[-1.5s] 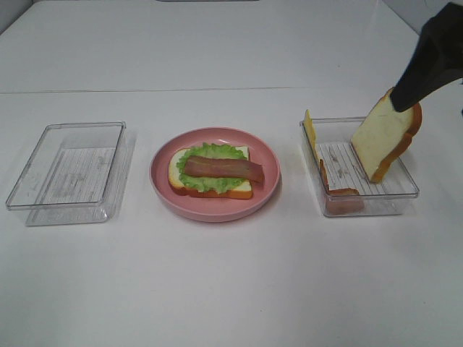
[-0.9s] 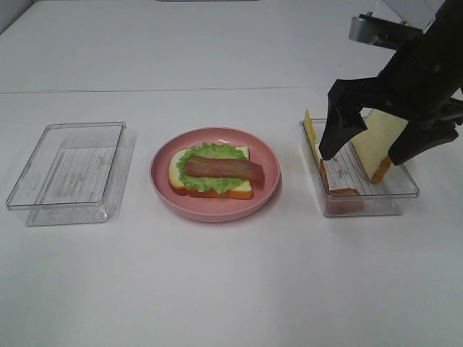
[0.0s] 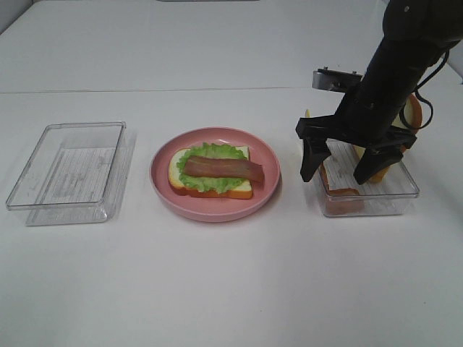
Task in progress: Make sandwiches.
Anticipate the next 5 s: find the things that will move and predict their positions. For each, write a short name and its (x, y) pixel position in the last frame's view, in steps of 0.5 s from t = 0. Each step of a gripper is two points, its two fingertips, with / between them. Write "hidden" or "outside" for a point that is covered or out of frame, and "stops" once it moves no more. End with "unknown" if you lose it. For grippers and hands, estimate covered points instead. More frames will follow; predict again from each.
bacon strip: (334, 194) (336, 193) (337, 192) (310, 165) (280, 134) (249, 103) (222, 116) (195, 132) (169, 148) (181, 154) (194, 160)
black robot gripper: (305, 181)/(359, 184) (315, 182)/(346, 183) (325, 183)/(334, 182) (303, 155)/(309, 153) (277, 122)/(282, 121) (250, 90)/(255, 88) (221, 104)/(226, 103) (192, 122)/(197, 121) (163, 140)/(169, 139) (187, 144)/(191, 142) (210, 148)/(214, 146)

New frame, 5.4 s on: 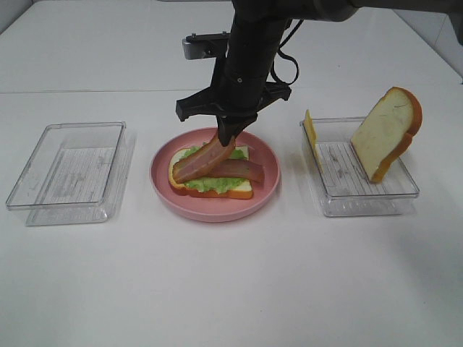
bacon strip: (205, 159) (211, 162) (215, 163) stops
yellow cheese slice: (312, 140) (312, 140) (312, 140) (312, 140) (312, 140) (312, 140) (312, 140) (314, 138) (309, 112) (274, 87) (224, 105)
black robot gripper: (224, 146)/(227, 144) (219, 156)/(236, 150) (231, 165)/(262, 151) (252, 126)/(293, 106) (297, 101)/(340, 94) (301, 128)/(341, 125) (302, 139)/(323, 139) (309, 139)/(313, 137) (303, 109)/(308, 108) (273, 87)/(277, 85) (220, 108)/(224, 106)

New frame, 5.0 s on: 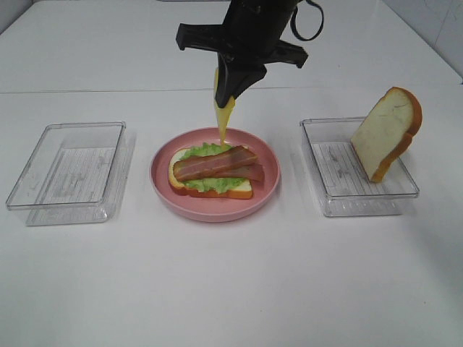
yellow cheese slice: (224, 105) (181, 141) (179, 158) (192, 163) (197, 163) (203, 168) stops
black robot gripper: (220, 108)/(224, 106) (179, 140)/(183, 137) (180, 157)/(183, 154) (203, 161)/(207, 158) (212, 161)/(215, 158) (209, 163)/(229, 156) (224, 146)/(254, 133) (255, 59)/(295, 41) (334, 22)/(390, 8) (391, 60)/(451, 59) (391, 91)/(445, 91)

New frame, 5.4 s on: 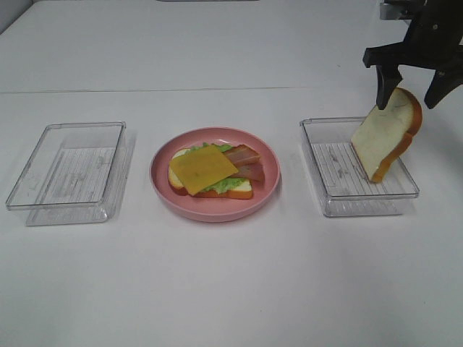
white bread slice: (386, 134) (386, 134) (378, 134) (374, 90) (369, 46) (316, 61) (255, 86) (195, 110) (197, 143) (200, 154) (201, 156)
black robot gripper: (381, 110)/(430, 108) (362, 127)/(408, 120) (373, 127)/(391, 123) (369, 79)/(387, 76) (366, 31)/(384, 30) (314, 47)/(331, 49) (255, 74)/(270, 78) (196, 100)/(209, 107) (198, 133)/(211, 140) (200, 144)/(214, 151) (204, 145)/(221, 153)

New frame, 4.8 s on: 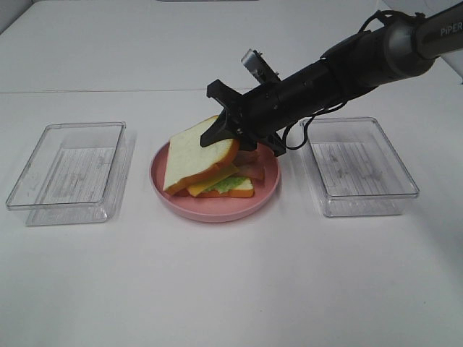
white bread slice: (200, 155) (203, 158) (205, 160) (207, 162) stops
black robot gripper: (201, 145)/(215, 153) (209, 146)/(229, 153) (217, 146)/(243, 154) (234, 134)/(264, 140) (267, 97)/(299, 97) (304, 30)/(370, 16) outside outside outside outside outside

